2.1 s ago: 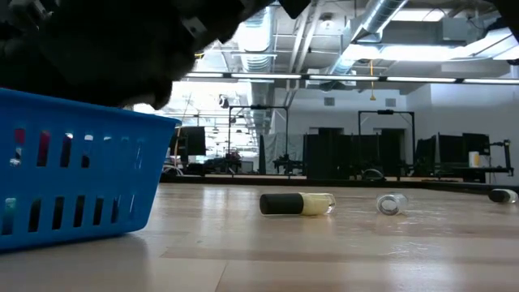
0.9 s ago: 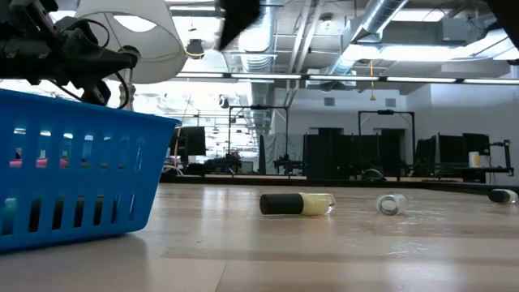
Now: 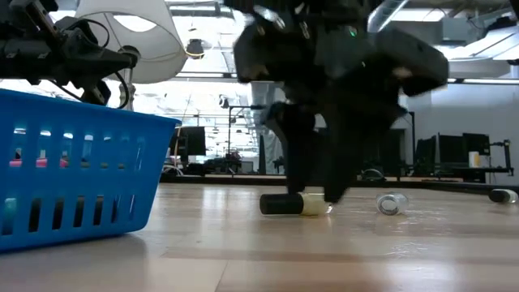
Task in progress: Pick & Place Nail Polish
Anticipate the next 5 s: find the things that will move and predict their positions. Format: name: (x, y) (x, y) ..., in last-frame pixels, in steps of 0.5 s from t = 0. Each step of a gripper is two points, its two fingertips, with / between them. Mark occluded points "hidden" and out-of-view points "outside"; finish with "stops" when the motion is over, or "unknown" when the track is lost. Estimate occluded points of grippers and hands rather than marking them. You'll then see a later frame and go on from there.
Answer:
pale yellow nail polish bottle with black cap: (297, 204) (295, 203) (292, 202) (204, 139) (117, 76) (45, 38) (34, 96) (16, 96) (49, 153) (55, 165) (55, 165)
robot's right gripper: (320, 202)/(290, 199) (312, 221)/(291, 216) (309, 221)/(299, 219) (252, 125)/(251, 130) outside/(145, 6) (4, 5)/(24, 25) (13, 86)/(26, 98) (40, 104)/(49, 114) (118, 76)/(125, 101) (304, 77)/(292, 90) (415, 191)/(370, 187)

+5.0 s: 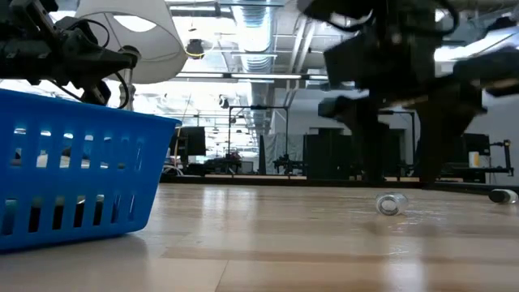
white nail polish bottle: (392, 204) (391, 204) (367, 203) (217, 59) hidden (21, 31) (47, 63) hidden hidden hidden hidden
robot's right gripper: (415, 191)/(370, 187) (408, 222)/(368, 216) (376, 213)/(368, 212) (230, 79)/(229, 81) (84, 2)/(88, 8) (36, 51)/(42, 58) (65, 80)/(70, 87) (116, 41)/(128, 70) (293, 42)/(289, 56) (442, 142)/(465, 140) (483, 193)/outside

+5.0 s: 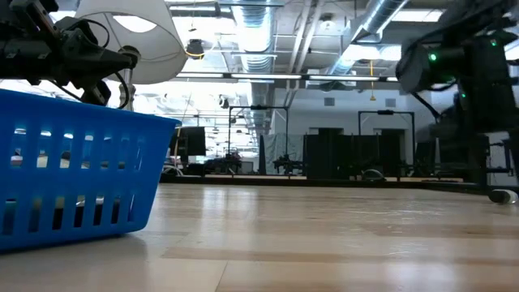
pale yellow nail polish bottle with black cap: (55, 165) (55, 165) (55, 165) (55, 165) (55, 165) (55, 165) (36, 200) stops
pale gray-green nail polish bottle with black cap: (503, 196) (501, 196) (403, 147) (305, 97) (185, 41) (89, 91) (41, 157) stops
robot's right gripper: (483, 193)/outside (490, 212)/outside (489, 209)/(508, 209) (361, 141)/(372, 146) (174, 39)/(184, 55) (58, 70)/(79, 90) outside outside outside (416, 26)/(416, 26) (414, 43)/(414, 43)

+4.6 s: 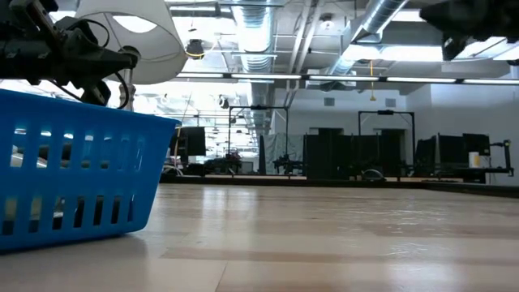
robot's right gripper: (419, 18)/(419, 18) (415, 47)/(415, 47) (414, 65)/(414, 65) stops

